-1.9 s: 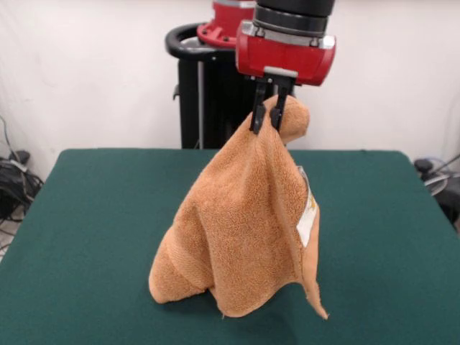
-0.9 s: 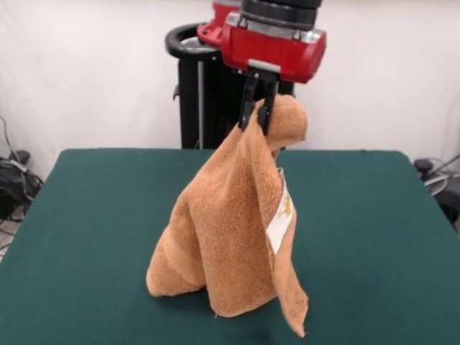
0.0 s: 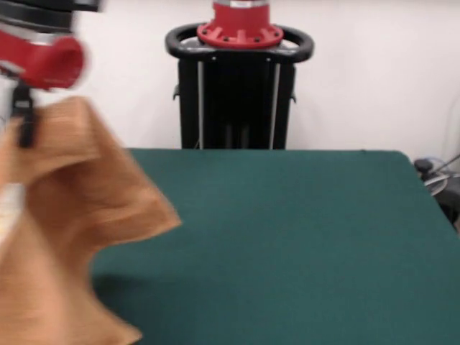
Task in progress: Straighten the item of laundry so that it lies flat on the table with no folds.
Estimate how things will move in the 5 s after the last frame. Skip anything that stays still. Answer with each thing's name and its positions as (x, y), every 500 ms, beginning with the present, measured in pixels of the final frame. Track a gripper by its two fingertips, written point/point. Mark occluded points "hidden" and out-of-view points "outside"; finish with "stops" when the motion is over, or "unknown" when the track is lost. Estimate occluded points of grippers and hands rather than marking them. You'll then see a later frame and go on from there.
orange towel: (54, 234) (18, 201) (30, 201) (84, 250) (100, 274) (119, 265) (189, 251) (251, 245) (286, 241) (298, 239) (298, 239)
gripper: (18, 145)/(18, 145) outside outside (95, 165)/(95, 165) (160, 189)/(160, 189) (203, 195)/(203, 195) (267, 198)/(267, 198) (326, 206)/(326, 206) (378, 199)/(371, 199) (405, 168)/(380, 169) (359, 168)/(334, 164)

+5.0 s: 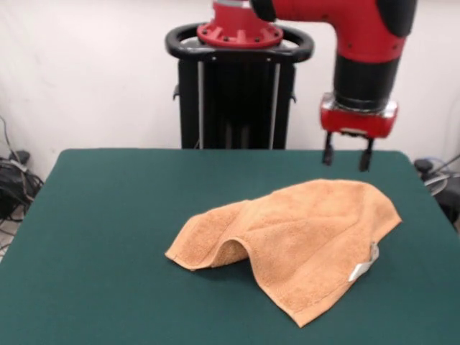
orange towel: (298, 239) (298, 239) (298, 239) (298, 239) (298, 239) (298, 239) (296, 240) (283, 248) (236, 265) (198, 272) (197, 272)
gripper: (362, 167)/(337, 163) (293, 188)/(270, 179) (219, 208)/(199, 196) (164, 224)/(147, 212) (192, 241)/(174, 231) (229, 250)/(209, 241) (232, 246)/(213, 236) (220, 251)/(200, 241) (162, 276)/(142, 263) (117, 273)/(99, 258) (110, 238)/(93, 224)

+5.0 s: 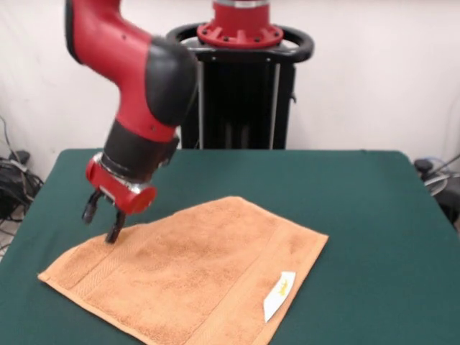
orange towel: (197, 272) (197, 272) (197, 272) (197, 272) (197, 272) (197, 272) (195, 268) (189, 255) (183, 241) (181, 245) (180, 250)
gripper: (110, 238)/(93, 224) (133, 222)/(114, 209) (151, 249)/(129, 237) (163, 283)/(142, 271) (172, 286)/(152, 275) (172, 287)/(152, 276) (172, 283)/(152, 272) (166, 256)/(148, 246) (162, 229)/(145, 220) (160, 233)/(141, 226) (158, 244)/(135, 237)

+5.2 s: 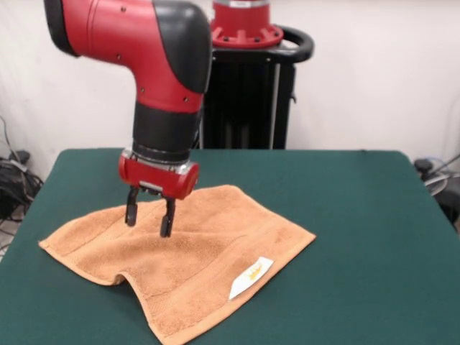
orange towel: (179, 252) (179, 252) (179, 252) (179, 253) (177, 252) (176, 253) (178, 257) (194, 268) (214, 276) (221, 275) (240, 269)
gripper: (164, 233)/(140, 226) (160, 237)/(133, 229) (159, 295)/(131, 287) (182, 320)/(156, 313) (163, 319)/(162, 319) (164, 323)/(164, 323) (166, 325)/(166, 325) (215, 344)/(215, 344) (275, 341)/(275, 341) (286, 338)/(286, 338) (318, 319)/(318, 319)

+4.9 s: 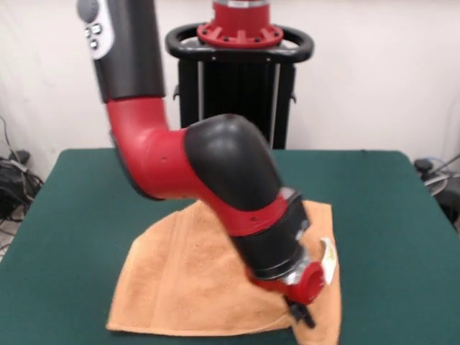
orange towel: (230, 272) (280, 255) (289, 257) (316, 259) (352, 262) (359, 265) stops
gripper: (310, 325)/(310, 325) (378, 281)/(378, 281) (388, 277)/(388, 277) (422, 272)/(422, 272) outside outside (420, 274)/(390, 265) (307, 319)/(279, 305) (272, 331)/(246, 314) (305, 338)/(279, 321) (306, 319)/(281, 302)

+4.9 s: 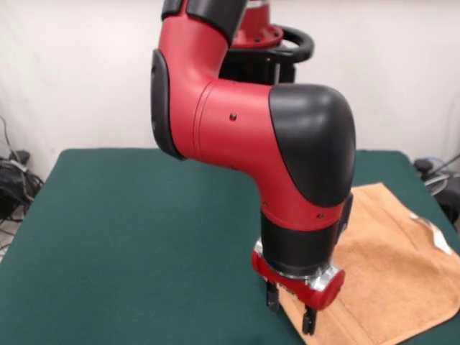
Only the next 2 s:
gripper: (305, 332)/(280, 315) (323, 256)/(298, 242) (325, 204)/(301, 192) (294, 209)/(274, 198) (297, 214)/(279, 204)

